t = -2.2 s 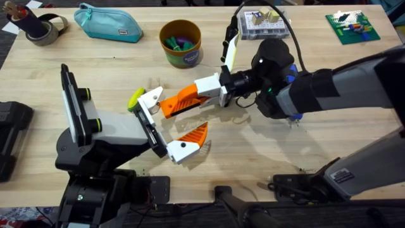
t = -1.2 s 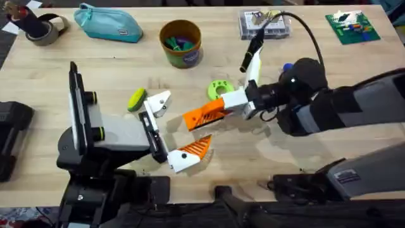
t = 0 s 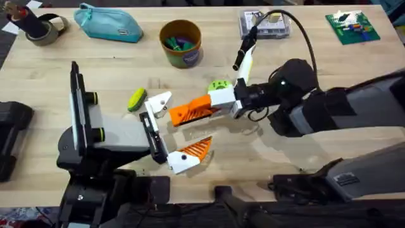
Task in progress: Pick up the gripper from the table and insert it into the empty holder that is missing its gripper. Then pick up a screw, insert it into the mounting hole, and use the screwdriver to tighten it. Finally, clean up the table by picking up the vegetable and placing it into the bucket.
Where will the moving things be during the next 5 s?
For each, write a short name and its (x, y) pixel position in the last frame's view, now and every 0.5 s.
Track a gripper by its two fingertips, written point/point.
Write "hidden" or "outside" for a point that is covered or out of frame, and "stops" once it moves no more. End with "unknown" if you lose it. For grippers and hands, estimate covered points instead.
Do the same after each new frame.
orange ribbed gripper finger: (188, 114) (188, 111) (186, 111) (184, 111) (180, 110) (175, 106) (172, 103) (169, 101) (170, 101) (173, 103) (173, 104)
robot's right gripper: (191, 109)/(191, 109) (191, 107)/(191, 107) (189, 106)/(189, 106) (187, 106)/(187, 106) (184, 105)/(184, 105) (180, 101)/(180, 101) (174, 97)/(174, 97) (170, 97)/(170, 97) (173, 99)/(173, 99) stops

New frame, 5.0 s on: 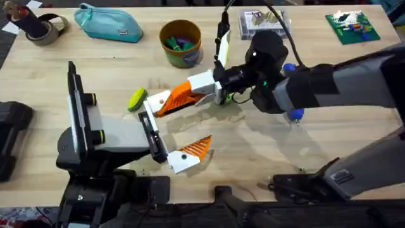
robot's right gripper: (175, 98)/(175, 98) (176, 97)/(176, 97) (173, 87)/(177, 100) (176, 77)/(179, 94) (195, 85)/(196, 102) (190, 99)/(191, 113) (188, 98)/(189, 110) (188, 99)/(188, 107) (187, 99)/(187, 100) (186, 100)/(186, 100) (189, 107)/(189, 107)

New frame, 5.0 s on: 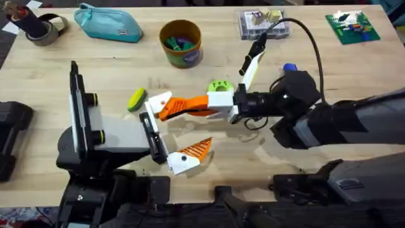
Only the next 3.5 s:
robot's right gripper: (189, 107)/(189, 107) (185, 101)/(185, 101) (182, 100)/(182, 100) (182, 100)/(182, 100) (178, 95)/(182, 107) (189, 80)/(192, 94) (201, 32)/(215, 50) (231, 57)/(256, 59)

